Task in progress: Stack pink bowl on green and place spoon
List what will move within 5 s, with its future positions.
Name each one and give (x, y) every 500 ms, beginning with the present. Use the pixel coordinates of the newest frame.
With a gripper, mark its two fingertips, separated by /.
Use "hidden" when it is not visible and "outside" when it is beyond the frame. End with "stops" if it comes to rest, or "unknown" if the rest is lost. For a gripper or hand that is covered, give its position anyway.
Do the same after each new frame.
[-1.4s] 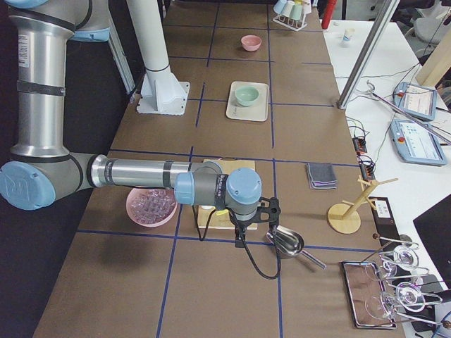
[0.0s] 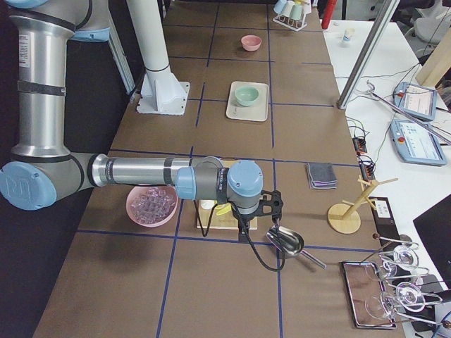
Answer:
small pink bowl: (251, 43) (251, 43) (251, 43) (251, 43) (251, 43) (251, 43) (254, 41) (258, 38) (263, 35) (262, 41) (257, 53)
robot's left gripper: outside (253, 2)/(253, 8) (251, 14)/(253, 19) (251, 25)/(253, 31) (248, 33)/(250, 38) (247, 37)/(248, 41) (246, 39)/(246, 39) (248, 31)/(248, 31) (256, 29)/(256, 30) (257, 36)/(257, 36) (251, 49)/(251, 49)
robot's right gripper: (245, 210)/(244, 236) (245, 208)/(244, 234) (245, 208)/(244, 233) (245, 208)/(244, 233) (245, 208)/(244, 234) (244, 208)/(244, 234) (244, 208)/(244, 233) (248, 201)/(249, 226) (248, 193)/(249, 218) (250, 179)/(250, 202) (250, 171)/(250, 192)

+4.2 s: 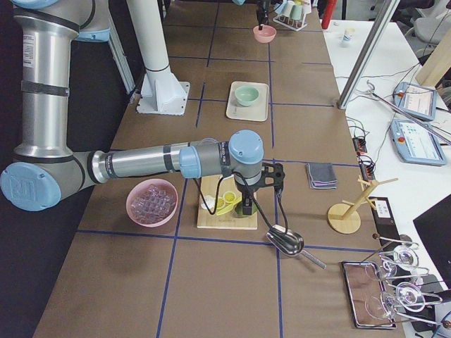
small pink bowl: (264, 34) (261, 46) (254, 59) (250, 69) (249, 76) (249, 84) (248, 87) (248, 88) stops
robot's left gripper: (258, 30)/(259, 31) (254, 42)/(255, 42) (247, 54)/(248, 54) (242, 67)/(242, 67) (242, 76)/(243, 76) (243, 81)/(244, 81) (242, 83)/(242, 83) stops
robot's right gripper: (249, 187)/(248, 211) (250, 177)/(250, 199) (251, 166)/(250, 187) (251, 163)/(249, 183) stops

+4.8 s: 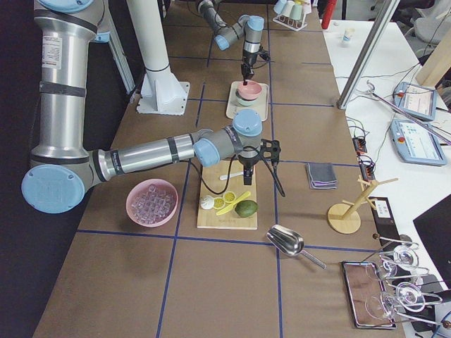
robot's left gripper: (244, 85)/(244, 86) (243, 84)/(245, 87) (245, 77)/(251, 83) (248, 57)/(254, 63) (246, 41)/(250, 47) (247, 34)/(251, 40) (245, 27)/(247, 33) (246, 22)/(247, 28) (247, 20)/(248, 27) stops
robot's right gripper: (250, 161)/(249, 182) (249, 161)/(248, 181) (250, 161)/(249, 182) (248, 164)/(247, 184) (243, 162)/(243, 180) (238, 160)/(238, 177) (239, 162)/(240, 178) (238, 165)/(239, 181) stops

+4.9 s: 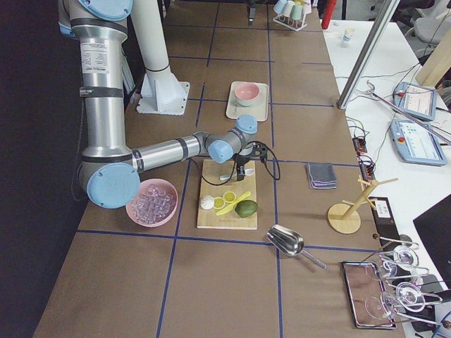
white spoon: (237, 174) (237, 173) (237, 171) (239, 156) (241, 131) (242, 114) (243, 97) (243, 85) (242, 88) (241, 90) (240, 92)
robot's right gripper: (238, 168)/(239, 180) (238, 170)/(238, 180) (238, 173)/(238, 176) (238, 158)/(238, 161) (243, 128)/(243, 130) (240, 101)/(240, 103) (242, 87)/(241, 89) (246, 82)/(246, 84) (243, 84)/(242, 85) (240, 85)/(239, 88) (244, 79)/(239, 89)

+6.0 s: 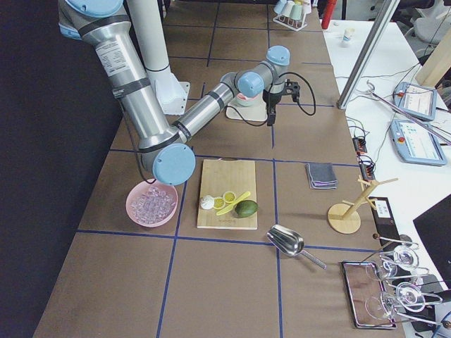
robot's right gripper: (268, 110)/(269, 125) (265, 154)/(270, 173) (253, 196)/(257, 219) (252, 207)/(255, 232) (249, 213)/(251, 238) (246, 215)/(248, 241) (245, 216)/(246, 242) (245, 216)/(246, 242) (245, 217)/(245, 243) (246, 220)/(244, 246) (249, 220)/(247, 246)

